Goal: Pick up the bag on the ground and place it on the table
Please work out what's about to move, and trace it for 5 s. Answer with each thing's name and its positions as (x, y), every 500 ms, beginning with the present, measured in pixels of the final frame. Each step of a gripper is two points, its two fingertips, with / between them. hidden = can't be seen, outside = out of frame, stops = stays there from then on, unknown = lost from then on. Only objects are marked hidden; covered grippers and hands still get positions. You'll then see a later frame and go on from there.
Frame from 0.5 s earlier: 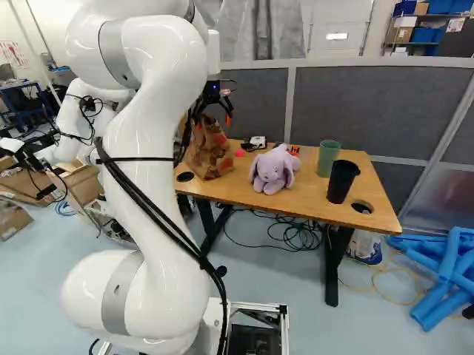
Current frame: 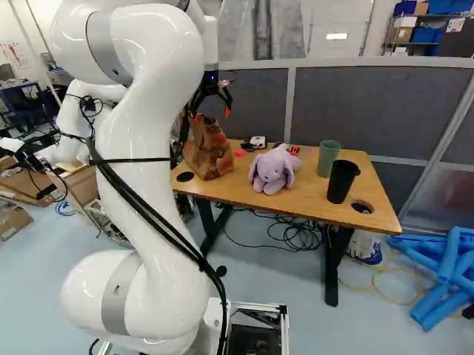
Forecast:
black gripper with orange fingertips: (196, 121)/(227, 117) (194, 114)/(226, 108) (193, 106)/(224, 98) (192, 104)/(224, 96) (192, 102)/(224, 94) (192, 102)/(224, 94) (192, 103)/(224, 94) (193, 103)/(224, 94) (193, 104)/(225, 96) (194, 106)/(227, 100) (199, 114)/(230, 106)

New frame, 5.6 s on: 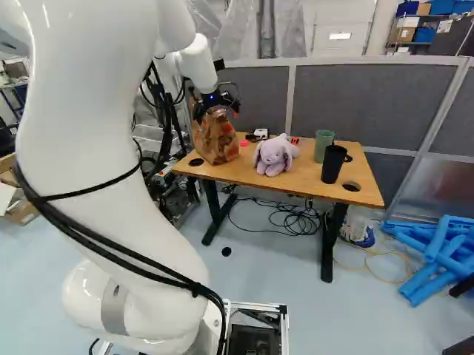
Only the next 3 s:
black gripper with orange fingertips: (205, 128)/(236, 118) (208, 136)/(240, 128) (211, 143)/(245, 139) (209, 152)/(244, 150) (205, 162)/(240, 160) (202, 168)/(239, 167) (201, 171)/(238, 169)

